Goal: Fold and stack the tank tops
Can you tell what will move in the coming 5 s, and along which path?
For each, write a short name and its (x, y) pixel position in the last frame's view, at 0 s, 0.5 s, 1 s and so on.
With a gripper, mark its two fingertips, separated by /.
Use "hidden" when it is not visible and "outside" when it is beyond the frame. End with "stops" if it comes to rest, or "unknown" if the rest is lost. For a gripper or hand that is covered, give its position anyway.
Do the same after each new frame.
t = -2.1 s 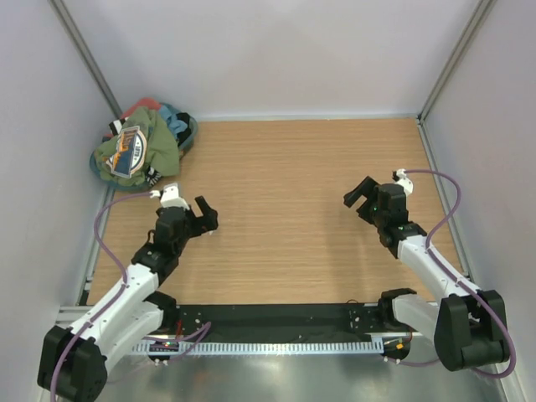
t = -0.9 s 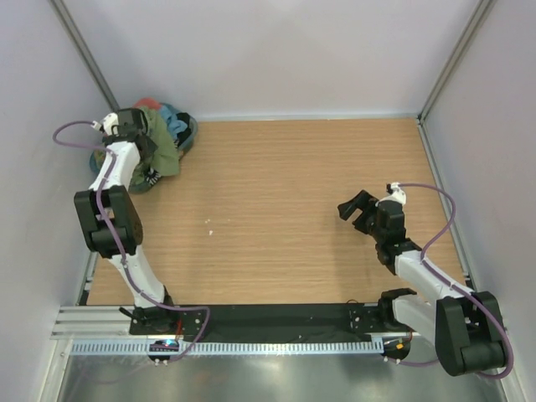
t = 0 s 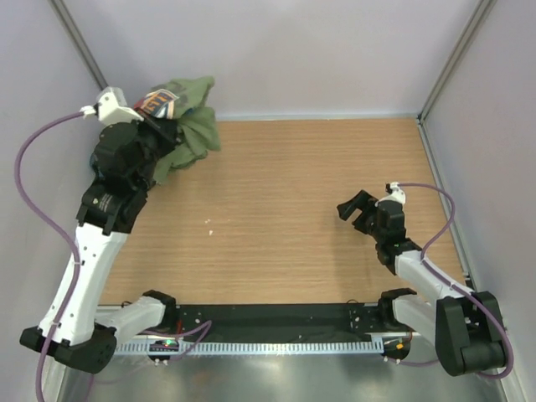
green printed tank top: (179, 129) (299, 194) (295, 209) (295, 209) (295, 210) (288, 218) (281, 218) (282, 217) (274, 216) (260, 220) (259, 220)
robot's left gripper: (175, 120)/(176, 120) (258, 168)/(287, 163) (240, 189)/(269, 186) (219, 208)/(248, 203) (224, 223)/(251, 218) (216, 221)/(243, 215) (232, 237)/(259, 235) (233, 246)/(257, 244) (217, 215)/(217, 214) (214, 218)/(214, 218) (212, 218)/(213, 218)
robot's right gripper: (339, 207)/(359, 217) (341, 203)/(362, 214) (330, 212)/(347, 219) (302, 234)/(320, 237) (290, 237)/(298, 237) (248, 249)/(264, 244) (297, 218)/(315, 219) (316, 221)/(333, 223) (315, 223)/(335, 225) (287, 234)/(305, 232) (252, 232)/(264, 226)

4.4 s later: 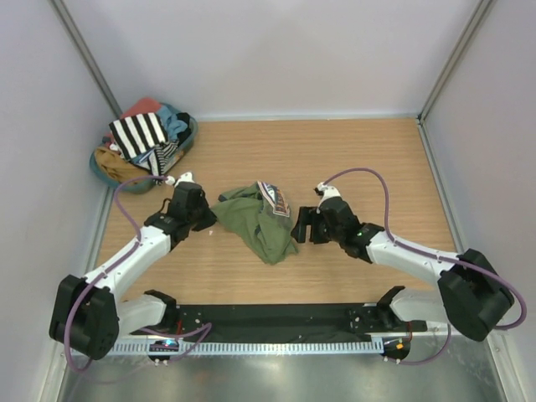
green printed tank top: (260, 220) (259, 220) (259, 220) (257, 218) (263, 201) (257, 159) (270, 176) (250, 147) (255, 167) (269, 218) (269, 213)
robot's left gripper: (214, 218)/(215, 217) (213, 218)/(213, 218) (212, 222)/(212, 222) (212, 222)/(212, 222) (207, 196)/(207, 196) (171, 104)/(172, 104) (160, 123)/(160, 123) (170, 100)/(170, 99) (117, 133)/(117, 133) (165, 114)/(166, 113) (196, 146)/(212, 133)
robot's right gripper: (292, 233)/(312, 232) (254, 228)/(268, 222) (255, 242)/(265, 235) (267, 230)/(267, 229) (319, 163)/(319, 163) (354, 101)/(354, 101) (360, 100)/(360, 100) (332, 90)/(332, 90) (383, 115)/(383, 115) (342, 98)/(342, 98) (299, 129)/(321, 132)

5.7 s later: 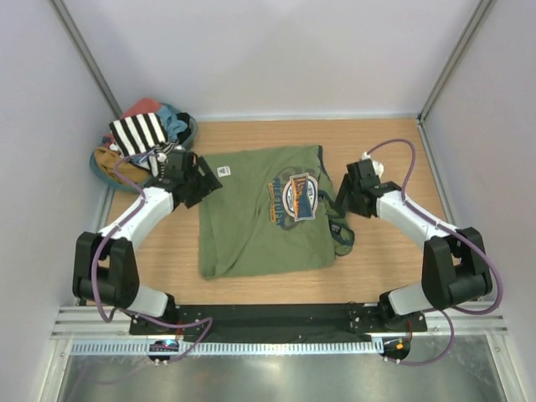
green printed tank top: (269, 212) (270, 212) (278, 209) (291, 205) (291, 205) (291, 205) (292, 205) (294, 205) (294, 205) (293, 204) (291, 201)
robot's left gripper: (202, 198)/(220, 185) (203, 211)/(220, 200) (210, 205)/(216, 201) (199, 176)/(208, 169) (201, 182)/(213, 173) (185, 211)/(206, 193) (190, 216)/(207, 201) (203, 185)/(214, 175) (201, 165)/(211, 157) (205, 161)/(207, 160) (207, 151)/(207, 151)
robot's right gripper: (339, 205)/(356, 211) (343, 212)/(348, 214) (381, 161)/(381, 161) (379, 137)/(393, 147) (379, 163)/(394, 176) (388, 195)/(400, 210) (405, 212)/(405, 212) (412, 211)/(412, 211) (404, 204)/(409, 216) (400, 200)/(407, 214) (392, 199)/(401, 214)

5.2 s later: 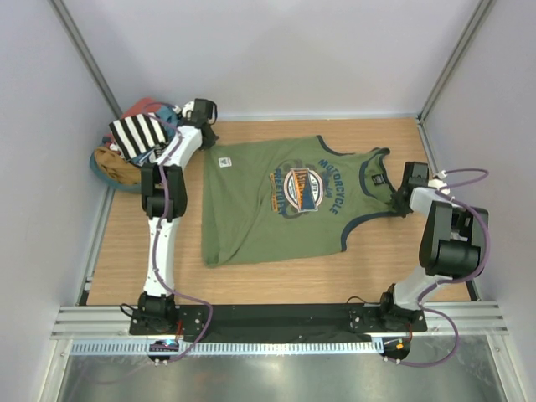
green printed tank top: (291, 199) (298, 193) (300, 190) (300, 190) (305, 184) stops
robot's left gripper: (209, 147)/(209, 147) (219, 141)/(219, 141) (223, 137)/(223, 137) (224, 136)/(224, 136) (225, 132)/(225, 132) (220, 138)/(238, 123) (227, 158)/(249, 148) (210, 225)/(231, 220) (210, 230)/(231, 226) (216, 225)/(235, 222) (231, 226)/(231, 226)
robot's right gripper: (397, 207)/(398, 208) (414, 203)/(415, 206) (401, 148)/(412, 162) (386, 146)/(395, 155) (395, 143)/(396, 144) (399, 134)/(412, 150) (381, 164)/(392, 174) (357, 227)/(367, 232) (349, 231)/(360, 236) (351, 231)/(352, 232) (352, 230)/(352, 230)

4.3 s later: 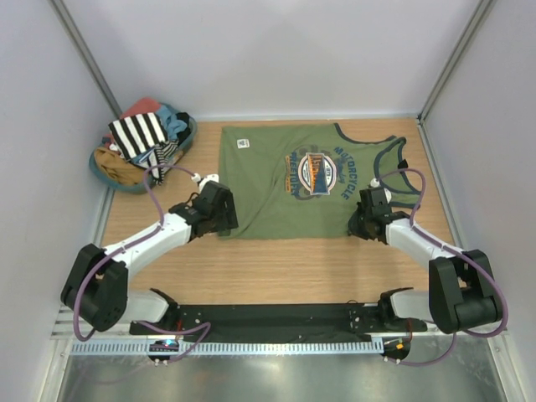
green printed tank top: (307, 181) (307, 181) (307, 181) (307, 181) (307, 181) (307, 183) (306, 184) (304, 180) (304, 189) (305, 200) (305, 200)
robot's left gripper: (214, 225)/(234, 222) (232, 226)/(233, 226) (213, 222)/(214, 222) (223, 232)/(237, 230) (231, 230)/(232, 230) (215, 234)/(215, 234) (214, 234)/(214, 234) (215, 220)/(216, 220) (209, 248)/(210, 248) (214, 248)/(214, 248) (219, 253)/(233, 247)
robot's right gripper: (350, 232)/(352, 232) (351, 230)/(352, 231) (354, 229)/(355, 229) (354, 229)/(356, 230) (354, 230)/(356, 231) (352, 231)/(358, 233) (349, 232)/(358, 236) (351, 219)/(352, 219) (357, 242)/(358, 242) (357, 246)/(358, 246) (355, 228)/(356, 228)

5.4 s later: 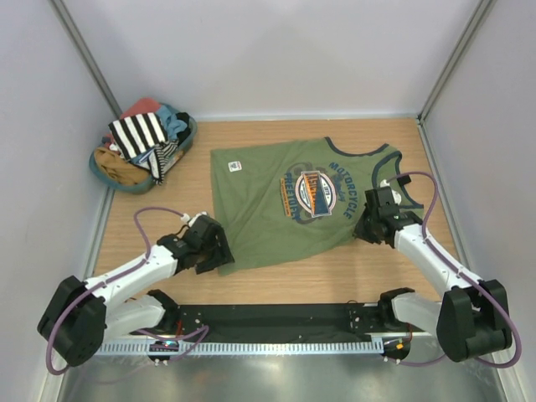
green printed tank top: (305, 201) (305, 201) (305, 200) (305, 196) (302, 187) (302, 185) (302, 185) (302, 185) (303, 185) (308, 185) (312, 186)
robot's left gripper: (214, 267)/(233, 259) (217, 273)/(233, 266) (232, 270)/(232, 270) (225, 244)/(225, 244) (218, 217)/(218, 216) (218, 208)/(218, 208) (203, 207)/(221, 196) (208, 231)/(227, 220) (209, 225)/(228, 215) stops
robot's right gripper: (356, 235)/(357, 235) (357, 237)/(357, 237) (358, 236)/(358, 237) (358, 231)/(358, 231) (351, 200)/(351, 200) (345, 186)/(345, 186) (347, 184)/(364, 191) (387, 206)/(404, 223) (397, 212)/(401, 218) (415, 189)/(415, 190) (406, 180)/(416, 193)

